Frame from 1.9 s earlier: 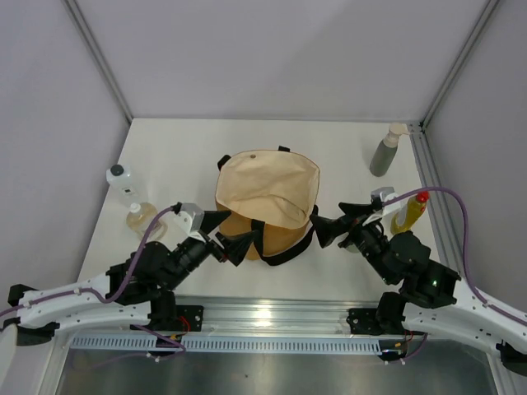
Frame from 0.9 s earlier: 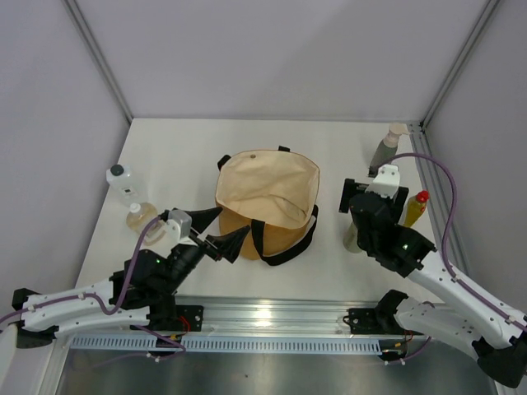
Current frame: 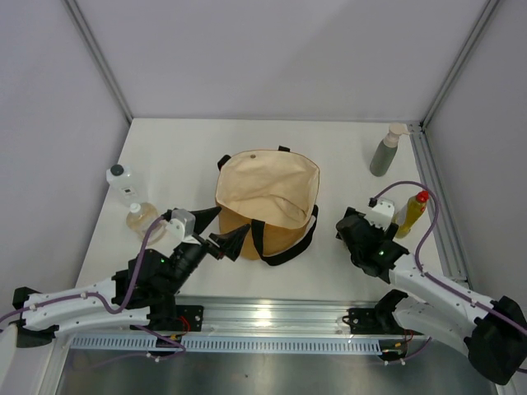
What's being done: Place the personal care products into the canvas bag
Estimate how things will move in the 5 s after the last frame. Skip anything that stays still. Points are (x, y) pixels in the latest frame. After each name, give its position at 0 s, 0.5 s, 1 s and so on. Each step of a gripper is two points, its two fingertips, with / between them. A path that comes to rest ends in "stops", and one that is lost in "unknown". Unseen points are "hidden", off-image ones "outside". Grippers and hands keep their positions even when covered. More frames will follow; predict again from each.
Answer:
pale green bottle with white cap: hidden hidden hidden (346, 189) (290, 169) (272, 176) (268, 193) (268, 202) stops
robot's left gripper: (222, 207)/(249, 223) (221, 207)/(249, 223) (218, 205)/(246, 218) (218, 206)/(248, 218) (214, 206)/(244, 216) (209, 205)/(240, 213) (203, 206)/(233, 212) stops
robot's right gripper: (349, 225)/(377, 236) (350, 225)/(371, 232) (347, 219)/(370, 222) (353, 166)/(381, 168) (277, 158)/(302, 148) (256, 171)/(278, 161) (259, 190)/(279, 182) (257, 201)/(276, 193) (258, 201)/(277, 193) (256, 200)/(276, 192) (256, 171)/(281, 163)

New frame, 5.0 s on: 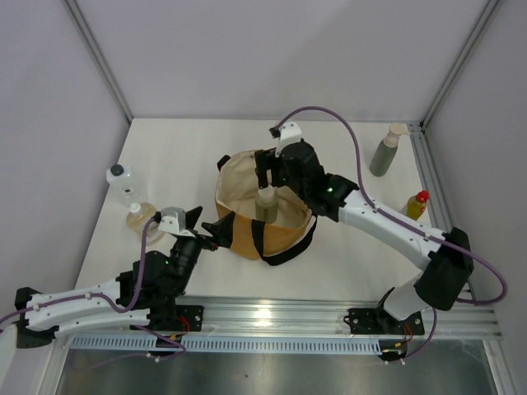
yellow bottle with red cap: (409, 215) (409, 215) (409, 215) hidden (399, 207) (385, 205) (369, 210) (365, 206) (369, 182) (342, 139) (296, 160)
robot's right gripper: (258, 169)/(283, 161) (369, 133)/(405, 142) (405, 182)/(434, 200) (400, 198)/(426, 216) (399, 197)/(419, 207) (387, 195)/(402, 200) (364, 198)/(380, 200) (360, 199)/(376, 200) (365, 173)/(382, 172) (332, 120)/(351, 116) (277, 145)/(294, 138)

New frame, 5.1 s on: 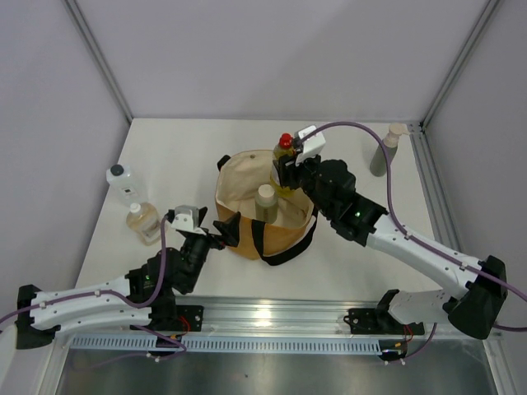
yellow bottle with red cap: (283, 165) (287, 185) (287, 189) (287, 195) (287, 196) (285, 203) (283, 210) stops
robot's left gripper: (207, 207)/(238, 211) (208, 207)/(239, 211) (209, 207)/(240, 212) (208, 207)/(240, 211) (208, 207)/(240, 211) (209, 207)/(240, 211) (209, 207)/(240, 212) (206, 207)/(237, 211) (209, 208)/(239, 213) (233, 217)/(259, 227) (225, 220)/(250, 231)
robot's right gripper: (275, 159)/(291, 152) (278, 178)/(293, 170) (277, 181)/(292, 174) (276, 188)/(290, 181) (277, 189)/(290, 183) (280, 189)/(294, 183) (284, 163)/(302, 157) (381, 120)/(414, 132) (381, 137)/(410, 148) (374, 149)/(401, 156) (373, 138)/(400, 144)

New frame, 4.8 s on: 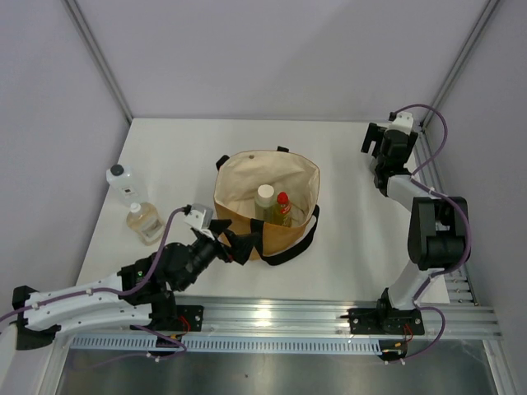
grey-green pump bottle: (386, 151) (386, 151) (368, 159) (347, 177) (336, 168) (339, 141) (298, 159) (269, 172) (247, 181) (240, 201) (245, 207)
robot's left gripper: (231, 220)/(257, 232) (220, 219)/(245, 230) (217, 218)/(242, 228) (207, 216)/(233, 222) (205, 215)/(232, 221) stops
robot's right gripper: (373, 139)/(400, 145) (378, 136)/(402, 140) (375, 136)/(388, 137) (341, 160)/(354, 161) (331, 157)/(345, 155) (334, 115)/(352, 111) (284, 132)/(298, 124) (248, 151)/(260, 142) (236, 163)/(247, 155) (235, 170)/(243, 164) (235, 162)/(235, 162)

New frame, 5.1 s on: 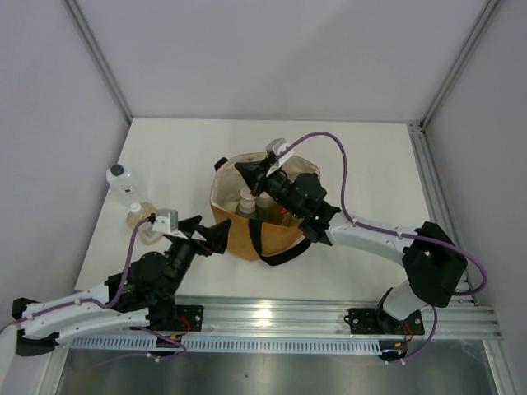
amber soap bottle with white cap: (145, 223) (145, 223) (145, 223) (145, 223) (145, 223) (145, 223) (150, 223) (158, 222) (163, 219) (178, 210) (182, 208)
robot's left gripper: (201, 215)/(229, 219) (187, 213)/(216, 210) (112, 194)/(143, 172) (116, 200)/(150, 192) (118, 206)/(149, 202) (123, 212)/(155, 211) (135, 211)/(159, 212) (148, 211)/(172, 212) (156, 211)/(173, 211) (174, 198)/(191, 198) (173, 195)/(195, 193)
robot's right gripper: (236, 163)/(236, 163) (291, 157)/(317, 150) (281, 210)/(303, 202) (291, 213)/(312, 205) (304, 208)/(325, 200) (310, 206)/(331, 198) stops

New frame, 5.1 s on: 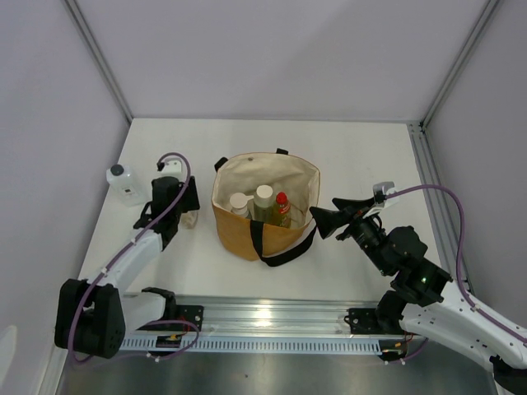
yellow bottle with red cap: (282, 211) (282, 211) (282, 211) (282, 211) (282, 211) (282, 211) (282, 211) (282, 211) (282, 211) (285, 214) (292, 219)
amber soap bottle with white cap: (182, 207) (179, 208) (174, 210) (172, 208) (186, 211) (191, 218) (191, 204) (204, 179) (231, 165) (267, 184) (280, 192)
robot's left gripper: (172, 196)/(194, 194) (170, 200)/(187, 197) (165, 205)/(181, 201) (163, 204)/(180, 200) (179, 204)/(196, 201) (183, 207)/(200, 205) (184, 194)/(202, 193) (187, 153)/(208, 153) (230, 145)/(250, 150) (267, 168)/(284, 176) (283, 173)/(298, 183)

